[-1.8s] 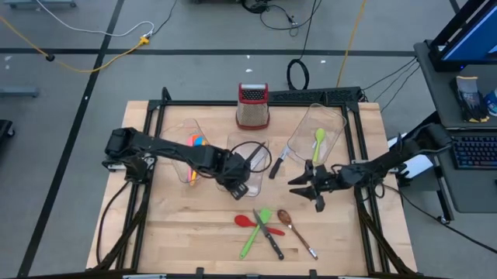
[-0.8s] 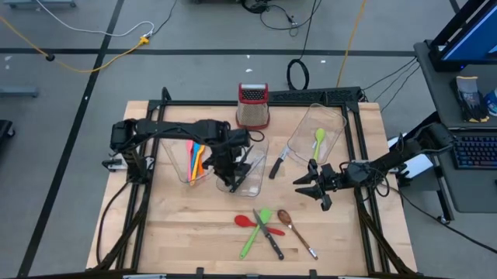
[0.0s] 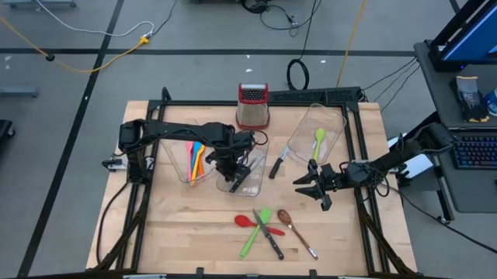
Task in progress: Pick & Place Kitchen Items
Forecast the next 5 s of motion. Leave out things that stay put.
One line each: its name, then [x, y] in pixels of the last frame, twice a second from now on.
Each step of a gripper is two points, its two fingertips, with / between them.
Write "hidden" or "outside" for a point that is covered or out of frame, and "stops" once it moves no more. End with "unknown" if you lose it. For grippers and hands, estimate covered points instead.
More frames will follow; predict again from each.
robot's left gripper: [227, 180]/[229, 181] [229, 180]/[231, 182] [230, 179]/[233, 182] [230, 177]/[233, 180] [229, 176]/[234, 181] [231, 167]/[236, 172] [228, 168]/[229, 172] [229, 179]/[229, 180] [213, 181]/[213, 182] [206, 186]/[205, 188] [206, 187]/[205, 189]
robot's right gripper: [295, 190]/[293, 184] [295, 190]/[293, 184] [295, 190]/[293, 184] [295, 190]/[293, 184] [295, 190]/[293, 184] [295, 190]/[293, 183] [298, 198]/[295, 192] [301, 206]/[296, 199] [284, 205]/[283, 197] [274, 192]/[274, 184] [276, 187]/[275, 176]

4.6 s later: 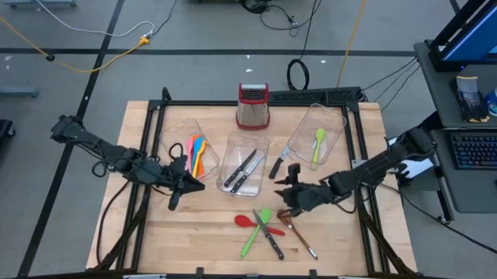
black-handled knife: [280, 161] [280, 161] [280, 161] [280, 161] [280, 161] [280, 161] [280, 162] [280, 164] [279, 166] [280, 170] [276, 170]
clear plastic container: [317, 136] [317, 136] [317, 136] [317, 136] [317, 136] [317, 136] [318, 136] [322, 140] [327, 145] stops
lime green spoon: [318, 146] [318, 146] [318, 146] [318, 146] [318, 146] [318, 146] [319, 147] [324, 149] [328, 152] stops
robot's right gripper: [275, 190]/[275, 183] [276, 185]/[275, 174] [277, 182]/[276, 171] [275, 178]/[274, 167] [275, 176]/[273, 165] [275, 174]/[273, 163] [277, 178]/[274, 168] [277, 176]/[275, 170] [277, 174]/[275, 170] [275, 178]/[273, 176] [271, 181]/[271, 181]

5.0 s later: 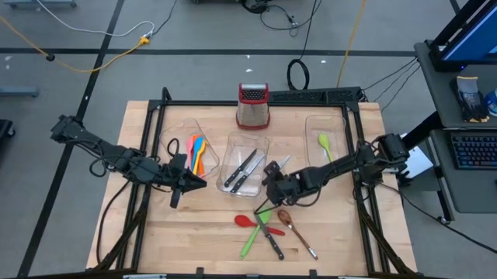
robot's right gripper: [271, 181]/[271, 181] [277, 177]/[274, 172] [275, 177]/[271, 171] [281, 179]/[278, 175] [282, 176]/[281, 175] [281, 175]/[281, 174] [279, 175]/[276, 171] [275, 174]/[271, 166] [279, 176]/[277, 173] stops

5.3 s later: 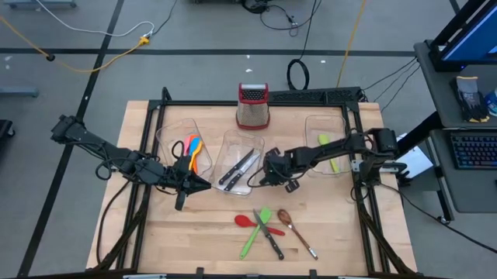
black-handled knife: [276, 172] [280, 175] [279, 179] [274, 179] [265, 177] [256, 175] [255, 174] [253, 174] [252, 174] [251, 169] [244, 160]
robot's left gripper: [212, 185]/[212, 187] [212, 185]/[212, 187] [214, 178]/[214, 180] [230, 177]/[230, 183] [242, 177]/[243, 186] [245, 170]/[246, 179] [240, 171]/[243, 179] [245, 178]/[247, 186] [246, 180]/[247, 186] [244, 175]/[245, 177] [240, 166]/[241, 167]
robot's right gripper: [280, 175]/[278, 173] [282, 178]/[280, 175] [280, 181]/[278, 178] [276, 182]/[274, 179] [263, 179]/[262, 177] [255, 176]/[253, 174] [251, 177]/[249, 175] [251, 177]/[250, 175] [250, 176]/[249, 174] [255, 175]/[254, 173] [271, 177]/[270, 174]

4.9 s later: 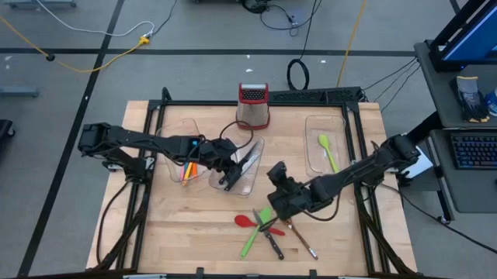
robot's left gripper: [240, 167]/[241, 169] [233, 165]/[234, 166] [235, 166]/[237, 167] [235, 164]/[237, 165] [236, 166]/[241, 168] [235, 162]/[240, 165] [220, 178]/[225, 183] [209, 187]/[213, 195] [206, 191]/[210, 199] [209, 194]/[212, 203] [207, 190]/[209, 198]
robot's right gripper: [269, 177]/[268, 173] [283, 186]/[283, 186] [299, 194]/[299, 194] [308, 189]/[308, 189] [308, 191]/[308, 191] [308, 191]/[308, 191] [308, 191]/[308, 191] [307, 204]/[307, 204] [290, 231]/[290, 231] [276, 241]/[275, 233] [281, 247]/[284, 236]

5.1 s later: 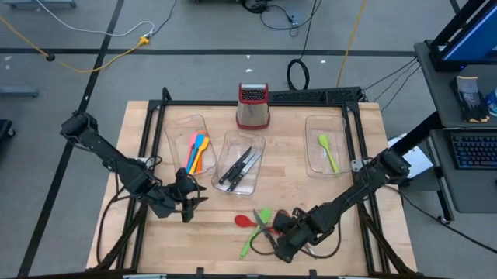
robot's right gripper: [280, 245]/[285, 235] [278, 247]/[284, 239] [277, 256]/[283, 249] [277, 251]/[283, 244] [278, 246]/[284, 239] [279, 245]/[284, 239] [284, 239]/[288, 236] stops

